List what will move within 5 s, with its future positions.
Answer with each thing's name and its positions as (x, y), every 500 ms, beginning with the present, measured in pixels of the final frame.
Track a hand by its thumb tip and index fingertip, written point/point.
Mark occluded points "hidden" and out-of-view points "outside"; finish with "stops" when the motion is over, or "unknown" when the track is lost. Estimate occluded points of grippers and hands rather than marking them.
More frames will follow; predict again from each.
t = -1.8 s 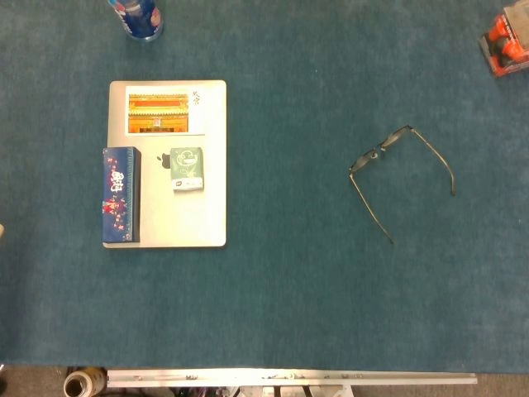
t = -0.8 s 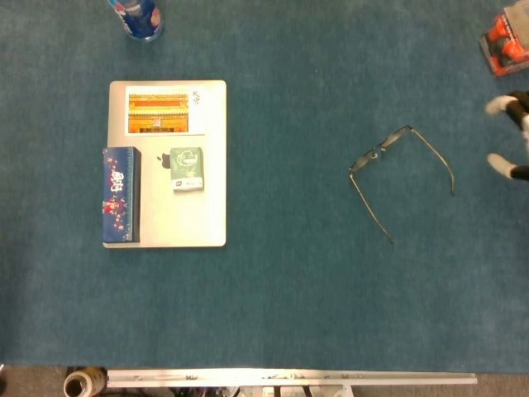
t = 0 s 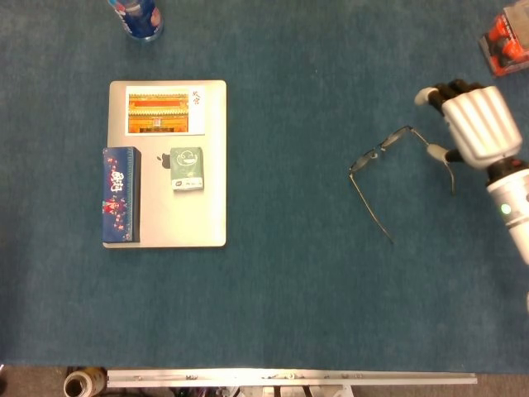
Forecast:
thin-framed eyeglasses: (393, 165) (393, 165) (393, 165) (388, 159) (375, 141) (373, 136) stops
right robot hand: (429, 149)/(417, 102) (412, 146)/(398, 102) (397, 141)/(381, 98) (384, 136)/(369, 94) (372, 123)/(358, 81) (366, 110)/(353, 65) (367, 104)/(354, 54) (407, 122)/(397, 68) (446, 112)/(439, 69) (452, 104)/(443, 68) (448, 100)/(437, 67)

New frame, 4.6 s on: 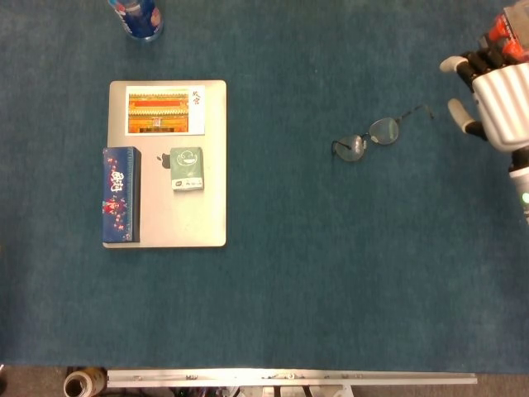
thin-framed eyeglasses: (373, 136) (373, 136) (373, 136) (372, 136) (371, 138) (370, 140) (369, 141) (370, 141) (374, 143) (378, 145) (382, 146)
right robot hand: (451, 103)/(442, 69) (447, 99)/(436, 66) (440, 96)/(429, 65) (424, 99)/(412, 68) (408, 105)/(396, 74) (395, 113)/(382, 82) (383, 122)/(370, 92) (375, 131)/(363, 101) (375, 140)/(362, 107) (377, 146)/(363, 109) (379, 146)/(365, 107)

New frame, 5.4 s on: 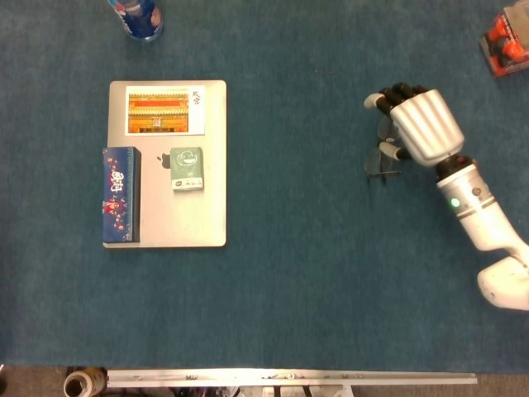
right robot hand: (381, 145)/(366, 105) (397, 122)/(387, 75) (399, 133)/(390, 82) (380, 166)/(364, 120) (367, 184)/(345, 145) (365, 180)/(341, 153) (371, 177)/(345, 153) (379, 168)/(353, 145) (387, 159)/(363, 136) (396, 153)/(372, 129) (400, 150)/(376, 124)

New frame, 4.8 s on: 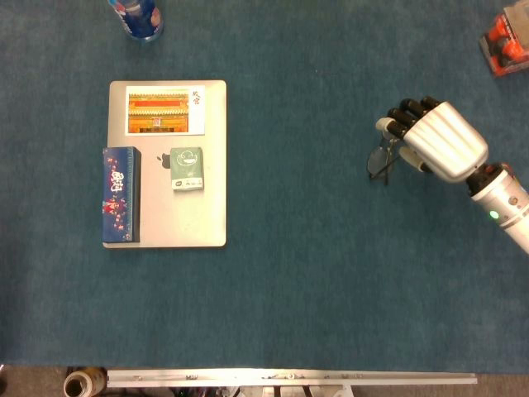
right robot hand: (402, 151)/(378, 126) (398, 148)/(374, 122) (401, 138)/(380, 111) (398, 131)/(379, 103) (393, 130)/(374, 102) (393, 131)/(374, 103) (394, 133)/(376, 106) (391, 136)/(374, 109) (384, 130)/(366, 102) stops

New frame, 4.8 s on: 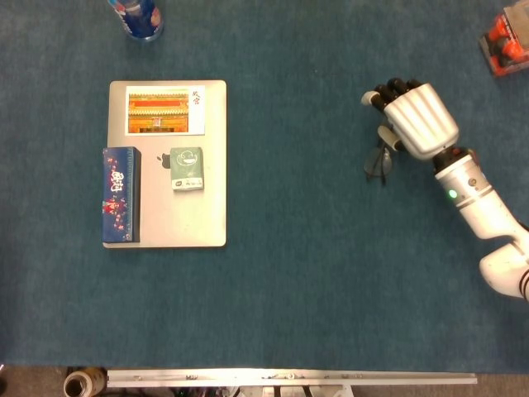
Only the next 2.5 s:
right robot hand: (381, 130)/(364, 101) (380, 132)/(365, 104) (381, 129)/(365, 101) (415, 121)/(399, 88) outside outside
left robot hand: outside outside outside (3, 241)/(0, 208) (8, 233)/(2, 200) (12, 226)/(3, 194)

